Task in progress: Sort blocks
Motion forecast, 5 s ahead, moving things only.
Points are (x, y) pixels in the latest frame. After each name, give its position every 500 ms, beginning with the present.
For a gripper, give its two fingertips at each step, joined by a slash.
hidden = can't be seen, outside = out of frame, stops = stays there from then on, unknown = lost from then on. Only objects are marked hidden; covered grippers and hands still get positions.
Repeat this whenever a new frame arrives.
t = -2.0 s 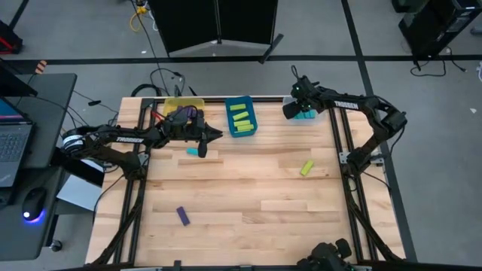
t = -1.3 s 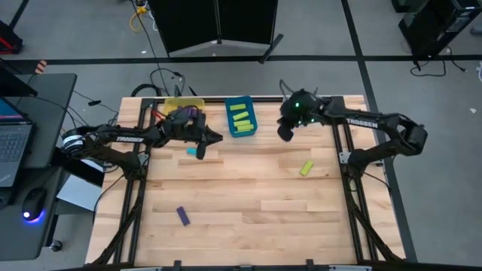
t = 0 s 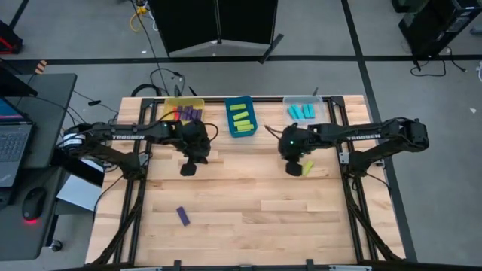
lime green block: (307, 168) hidden hidden hidden hidden (241, 123) (241, 123) (241, 123) hidden hidden (242, 122)
robot's left gripper: (207, 163)/(207, 163) (213, 160)/(213, 160) (213, 159)/(213, 160) (217, 153)/(217, 153) (221, 145)/(221, 146) (221, 144)/(221, 145) (221, 145)/(221, 146) (221, 146)/(221, 146) (220, 146)/(220, 147) (216, 148)/(216, 148) (207, 162)/(207, 162)
robot's right gripper: (281, 159)/(281, 157) (309, 172)/(305, 163) (308, 175)/(302, 167) (298, 174)/(296, 170) (264, 141)/(263, 136) (244, 122)/(244, 117) (244, 123)/(244, 119) (243, 126)/(242, 119) (238, 125)/(238, 119) (224, 131)/(224, 131) (236, 134)/(236, 134)

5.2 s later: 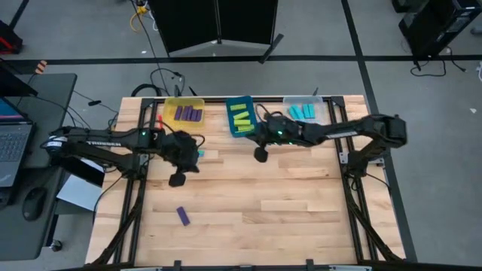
robot's left gripper: (199, 171)/(199, 172) (186, 196)/(186, 196) (183, 210)/(182, 213) (186, 212)/(183, 221) (188, 212)/(183, 220) (188, 211)/(183, 219) (187, 209)/(183, 216) (185, 197)/(183, 201) (195, 161)/(196, 166) (194, 117)/(197, 120) (180, 110)/(184, 112)
robot's right gripper: (245, 137)/(245, 136) (253, 148)/(253, 147) (252, 151)/(252, 151) stops

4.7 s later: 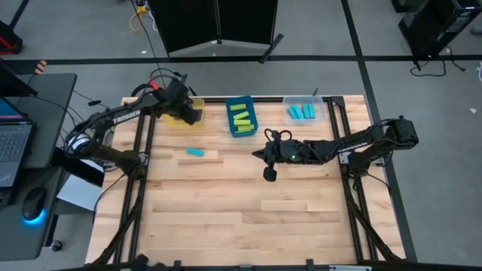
robot's left gripper: (183, 109)/(187, 111) (182, 112)/(186, 113) (187, 108)/(193, 113) (202, 121)/(205, 125) (208, 150)/(209, 154) (204, 159)/(205, 166) (203, 163)/(203, 172) (202, 162)/(201, 172) (197, 149)/(196, 159) (195, 149)/(195, 158) (196, 156)/(195, 160)

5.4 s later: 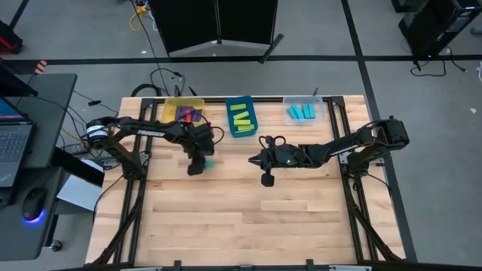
turquoise block: (206, 163) (227, 156) (240, 151) (244, 149) (244, 147) (254, 134) (275, 115) (292, 112) (299, 111) stops
robot's left gripper: (205, 164)/(204, 168) (233, 159)/(232, 163) (239, 152)/(238, 156) (245, 149)/(244, 155) (246, 148)/(245, 154) (245, 142)/(246, 152) (244, 142)/(245, 153) (244, 143)/(245, 154) (244, 143)/(245, 154) (245, 146)/(244, 157) (244, 148)/(244, 154)
robot's right gripper: (249, 162)/(249, 160) (246, 158)/(247, 153) (242, 157)/(243, 148) (241, 157)/(243, 146) (242, 153)/(242, 147) (245, 145)/(246, 139) (281, 104)/(285, 100) (301, 101)/(305, 99) (302, 107)/(306, 105) (295, 104)/(303, 98) (273, 116)/(274, 115)

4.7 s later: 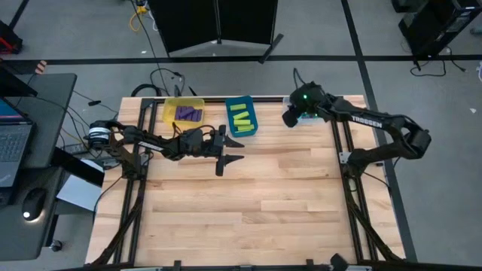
robot's left gripper: (245, 146)/(244, 157) (243, 150)/(243, 152) (235, 149)/(235, 150) (220, 150)/(220, 150) (209, 151)/(209, 152) (201, 153)/(201, 154) (193, 151)/(193, 152) (188, 144)/(188, 145) (187, 143)/(188, 144) stops
robot's right gripper: (288, 107)/(292, 103) (268, 125)/(268, 125) (266, 143)/(266, 143) (281, 145)/(281, 145) (290, 148)/(290, 148) (294, 149)/(294, 149) (301, 149)/(301, 149) (302, 140)/(302, 140) (303, 137)/(303, 137) (304, 132)/(305, 131) (304, 132)/(305, 131)

